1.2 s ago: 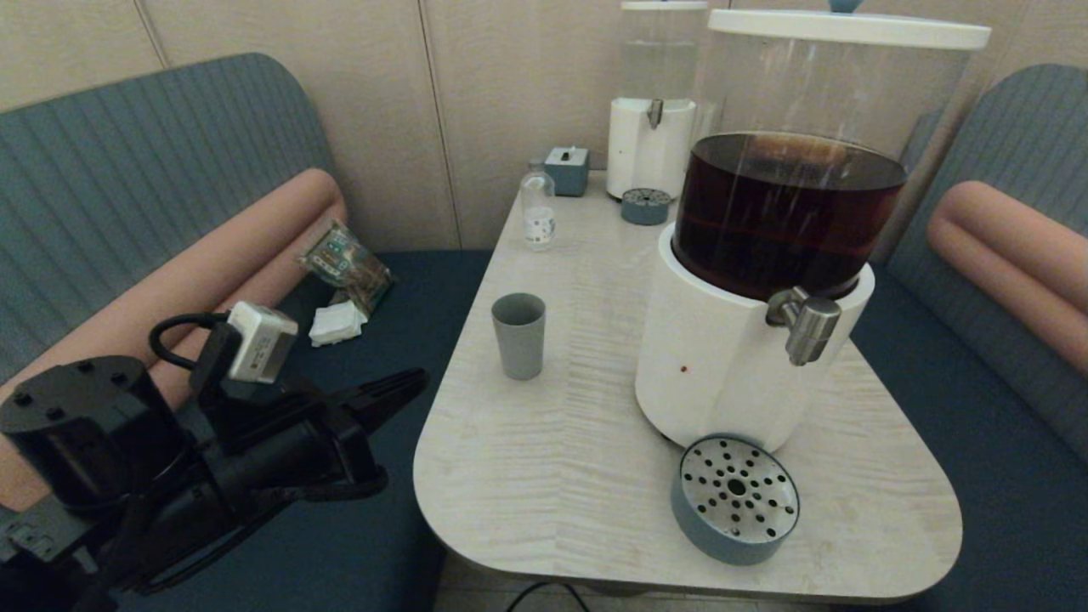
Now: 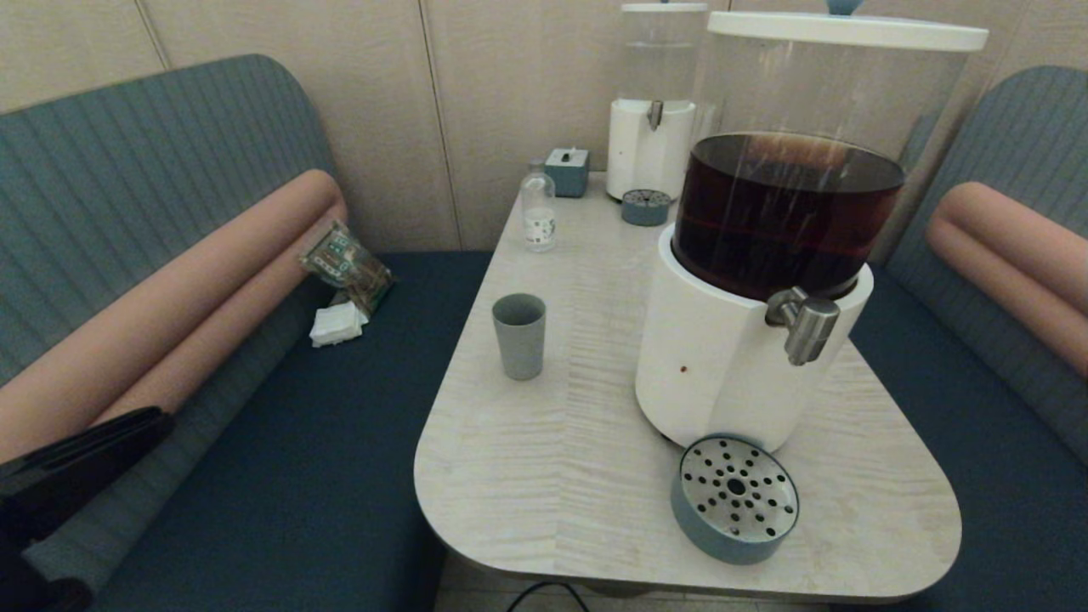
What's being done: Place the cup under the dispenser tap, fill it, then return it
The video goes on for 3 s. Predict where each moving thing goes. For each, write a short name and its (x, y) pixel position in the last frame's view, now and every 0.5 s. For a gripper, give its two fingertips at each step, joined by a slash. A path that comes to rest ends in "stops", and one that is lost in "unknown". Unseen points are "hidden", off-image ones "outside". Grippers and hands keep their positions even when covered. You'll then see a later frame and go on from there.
robot's left gripper: (154, 410)/(156, 411) outside outside outside outside stops

